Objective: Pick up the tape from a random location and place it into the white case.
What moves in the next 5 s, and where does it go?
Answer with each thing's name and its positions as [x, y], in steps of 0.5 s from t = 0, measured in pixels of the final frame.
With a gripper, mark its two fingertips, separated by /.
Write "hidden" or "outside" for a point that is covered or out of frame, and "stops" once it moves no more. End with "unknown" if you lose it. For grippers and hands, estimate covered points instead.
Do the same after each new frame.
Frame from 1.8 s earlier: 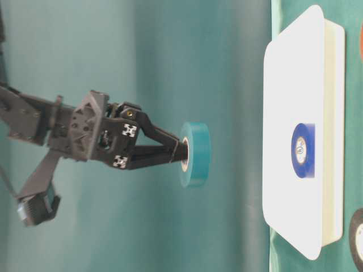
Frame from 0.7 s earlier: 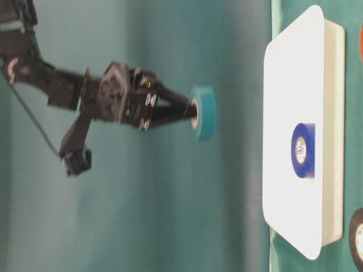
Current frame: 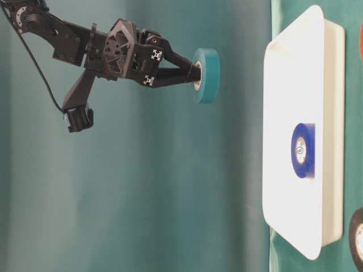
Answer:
teal tape roll: [206, 76] [209, 77] [251, 74] [293, 72] [294, 74] [310, 74] stops
robot's right gripper: [199, 84]/[195, 77] [202, 85]/[198, 79] [245, 84]/[240, 77] [286, 81]/[280, 75] [287, 83]/[281, 77] [293, 92]/[274, 71] [294, 91]/[275, 70] [255, 89]/[241, 68] [198, 87]/[189, 64] [191, 82]/[183, 59] [192, 90]/[183, 69]

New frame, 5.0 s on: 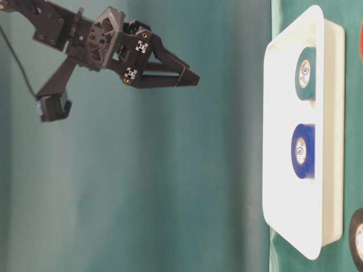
robot's left gripper: outside outside outside outside outside outside outside outside outside outside [194, 248]/outside
robot's right gripper: [192, 91]/[183, 71] [194, 112]/[182, 104] [173, 100]/[167, 96] [128, 39]/[136, 48] outside outside outside stops

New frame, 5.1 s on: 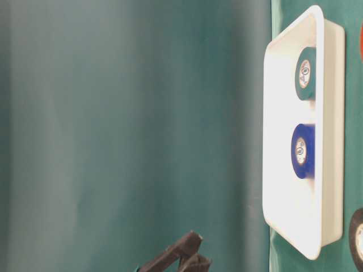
robot's left gripper: [196, 240]/outside [199, 235]/[206, 265] [214, 245]/outside [232, 249]/outside [230, 245]/outside [230, 245]/outside [249, 241]/[270, 268] [323, 237]/outside [358, 244]/outside outside outside

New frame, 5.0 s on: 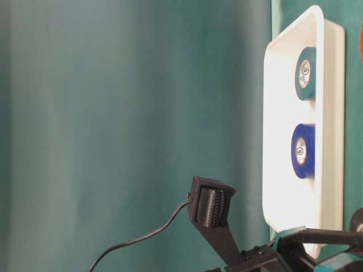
black tape roll: [362, 240] [362, 244] [362, 248] [348, 250] [274, 250] [213, 251] [200, 252] [188, 253] [179, 253] [178, 249] [182, 254]
robot's left gripper: outside outside outside outside [297, 263]/[304, 269] [202, 262]/[204, 268] [184, 265]/[185, 271] [185, 265]/[185, 271] [184, 263]/[184, 269] [180, 246]/[180, 247] [185, 253]/[186, 252]

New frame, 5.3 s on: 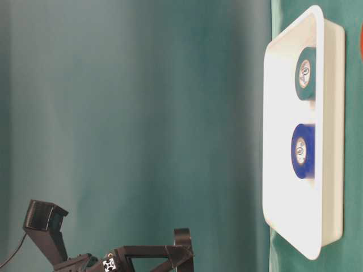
black tape roll: [184, 254] [190, 206] [196, 182] [198, 182] [201, 185] [244, 186] [269, 195] [294, 195] [301, 194] stops
robot's left gripper: [185, 252]/[186, 251] [190, 199]/[191, 197] [195, 175]/[196, 173] [197, 174]/[199, 172] [201, 177]/[202, 175] [244, 179]/[247, 176] [271, 188]/[274, 185] [267, 191]/[280, 181] [266, 194]/[286, 182] [230, 193]/[243, 181] [233, 188]/[248, 178]

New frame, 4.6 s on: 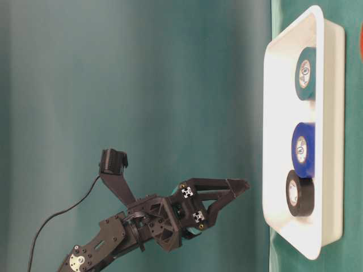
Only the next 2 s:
robot's left gripper: [228, 193]/[242, 181] [239, 181]/[257, 175] [255, 169]/[281, 174] [229, 179]/[250, 186] [177, 210]/[186, 224]

